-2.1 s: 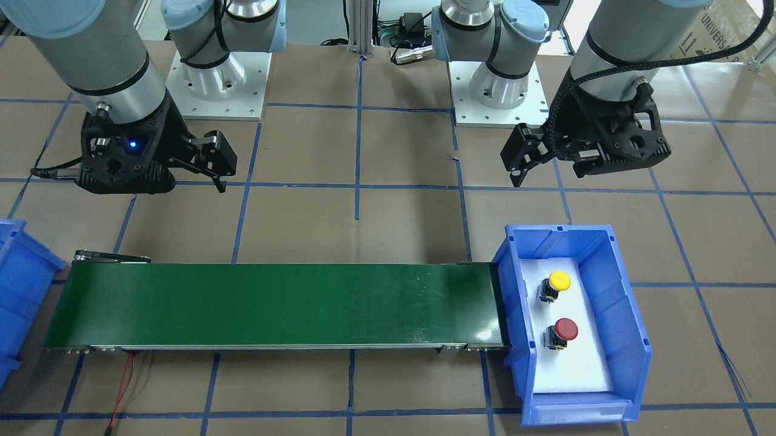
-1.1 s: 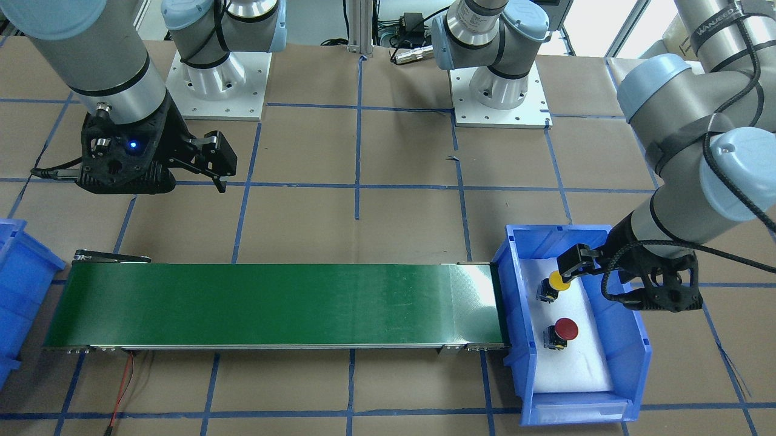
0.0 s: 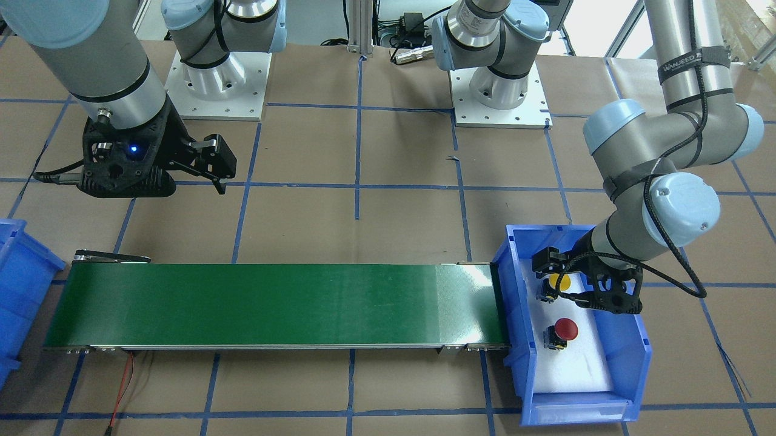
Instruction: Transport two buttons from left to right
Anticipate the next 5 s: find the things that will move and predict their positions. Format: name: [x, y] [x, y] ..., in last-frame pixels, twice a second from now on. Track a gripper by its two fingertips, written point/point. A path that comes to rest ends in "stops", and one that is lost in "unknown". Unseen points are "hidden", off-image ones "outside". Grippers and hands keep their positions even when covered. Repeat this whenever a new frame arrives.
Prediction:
yellow push button: [554, 287] [554, 287] [554, 287] [554, 287] [554, 287] [554, 287] [558, 282] [538, 284] [506, 290] [474, 296] [452, 301]
robot's left gripper: [585, 280]/[539, 274] [579, 292]/[536, 285] [573, 298]/[539, 293] [568, 297]/[543, 293] [564, 295]/[538, 292] [563, 293]/[539, 290] [561, 287]/[545, 285] [583, 285]/[565, 284] [547, 286]/[526, 284] [485, 300]/[467, 302] [467, 311]/[450, 314]

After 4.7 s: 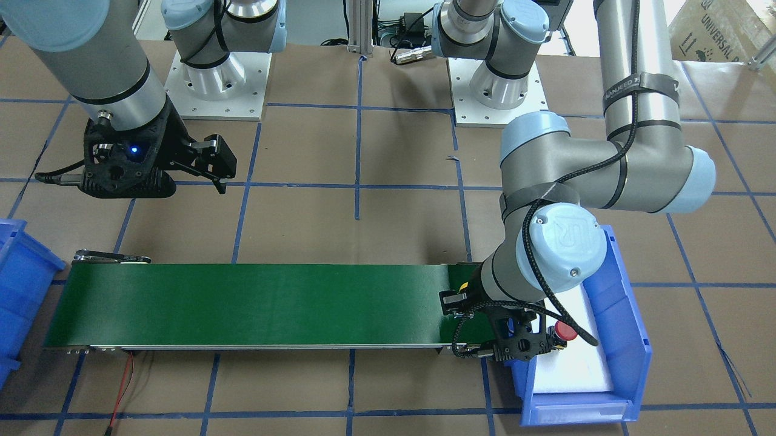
yellow push button: [462, 298] [447, 302] [441, 304] [437, 305] [431, 305] [423, 304] [415, 304] [407, 304] [400, 305] [391, 305] [383, 305]
red push button: [561, 334] [561, 334] [561, 334] [561, 334] [561, 334] [561, 334] [561, 334] [564, 333] [569, 330] [572, 316] [547, 307]
robot's left gripper: [477, 306]/[458, 309] [462, 310]/[445, 314] [468, 306]/[431, 313] [517, 308]/[466, 319] [607, 323]/[557, 328] [606, 335]/[556, 333] [594, 338]/[546, 332] [584, 338]/[549, 334] [580, 332]/[559, 329] [591, 317]/[569, 315] [562, 284]/[539, 286]
robot's right gripper: [221, 189]/[159, 190] [220, 189]/[158, 190] [221, 189]/[159, 190] [222, 189]/[160, 190] [222, 189]/[160, 190] [223, 188]/[161, 190] [225, 189]/[163, 190] [223, 188]/[161, 190] [220, 190]/[158, 191] [208, 192]/[145, 192] [199, 190]/[136, 197]

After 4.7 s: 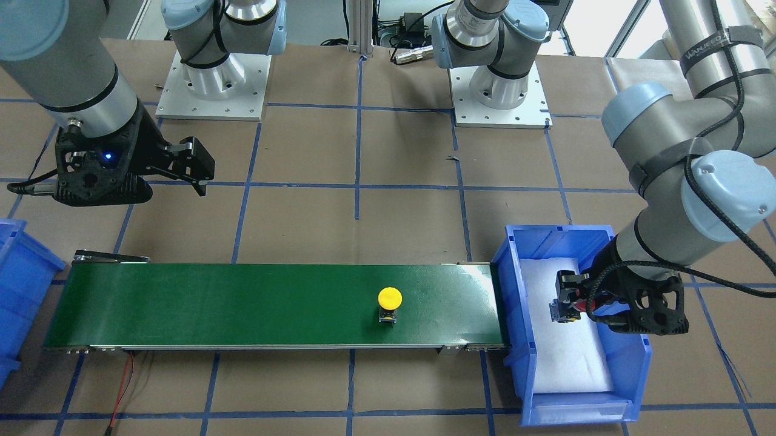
yellow push button: [388, 305] [381, 305] [373, 305] [366, 305] [357, 305] [350, 305] [341, 305] [333, 305] [324, 305] [315, 305] [308, 305]
red push button: [572, 309] [532, 306] [491, 303] [467, 304] [457, 308] [446, 309] [436, 308] [427, 308] [419, 308] [411, 308] [404, 308]
robot's left gripper: [586, 306]/[563, 305] [543, 275]/[520, 278] [488, 292]/[465, 295] [476, 310]/[454, 312] [478, 306]/[449, 308] [496, 295]/[448, 300] [548, 280]/[493, 289] [574, 225]/[518, 230] [558, 214]/[501, 215] [551, 205]/[492, 206] [556, 208]/[497, 210]
robot's right gripper: [202, 191]/[139, 195] [198, 190]/[135, 197] [195, 190]/[131, 197] [184, 192]/[120, 199] [153, 198]/[91, 215] [139, 223]/[78, 254] [132, 240]/[78, 283] [105, 268]/[67, 318] [94, 281]/[64, 332] [91, 279]/[69, 331] [97, 273]/[77, 325]

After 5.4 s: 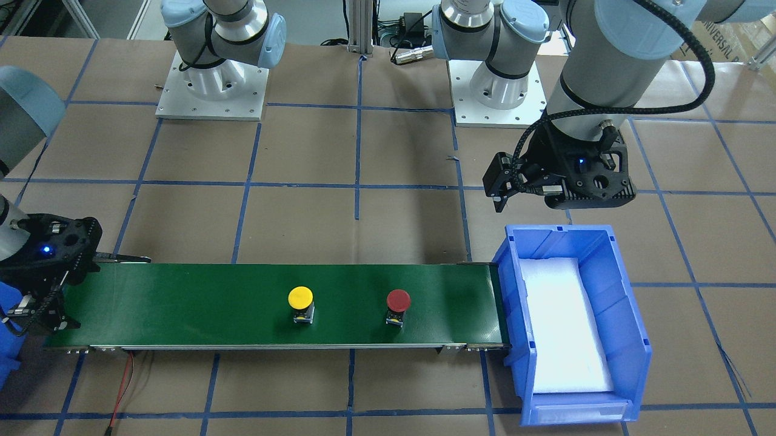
yellow push button: [302, 305] [294, 305] [287, 305] [278, 305] [269, 305] [261, 305] [254, 305] [246, 305] [239, 305] [231, 305] [223, 305]
red push button: [398, 308] [390, 308] [382, 308] [374, 308] [365, 308] [358, 308] [350, 308] [343, 308] [336, 308] [328, 308] [321, 308]
robot's right gripper: [95, 273]/[75, 325] [95, 273]/[76, 325] [101, 275]/[84, 326] [104, 275]/[88, 327] stops

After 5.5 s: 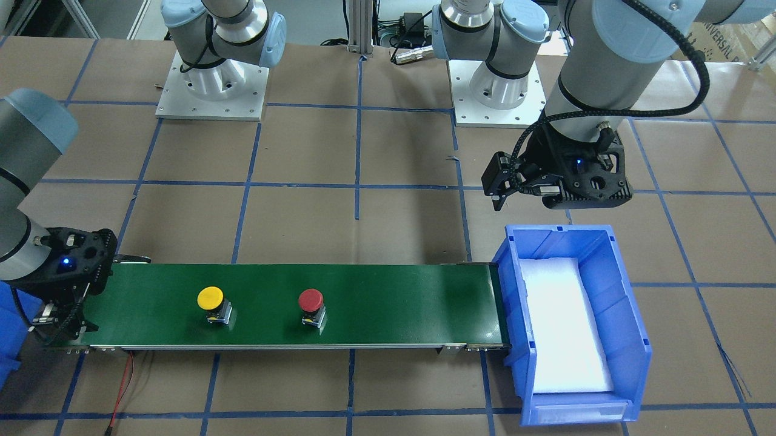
yellow push button: [215, 305] [207, 305] [200, 305] [192, 305] [184, 306] [176, 306] [168, 306] [160, 306] [152, 306] [144, 306] [136, 306]
red push button: [313, 308] [305, 308] [298, 308] [291, 308] [282, 308] [274, 309] [266, 309] [258, 309] [250, 309] [242, 309] [234, 309]

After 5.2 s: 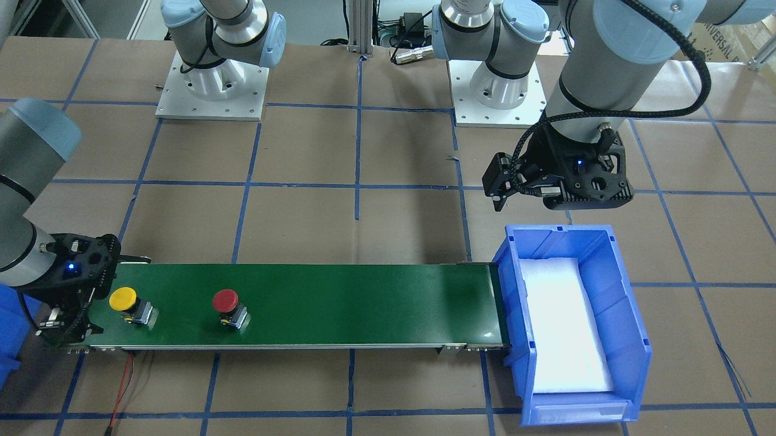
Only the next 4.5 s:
yellow push button: [132, 306] [125, 306] [119, 306] [112, 306] hidden hidden hidden hidden hidden hidden
red push button: [230, 309] [224, 309] [217, 309] [210, 309] [202, 309] [194, 310] [187, 309] [180, 309] [173, 310] [167, 310]
robot's right gripper: [112, 279]/[98, 329] [114, 279]/[100, 329] [114, 279]/[100, 329] [112, 283]/[100, 326] [102, 297]/[97, 315] [9, 288]/outside outside outside outside outside

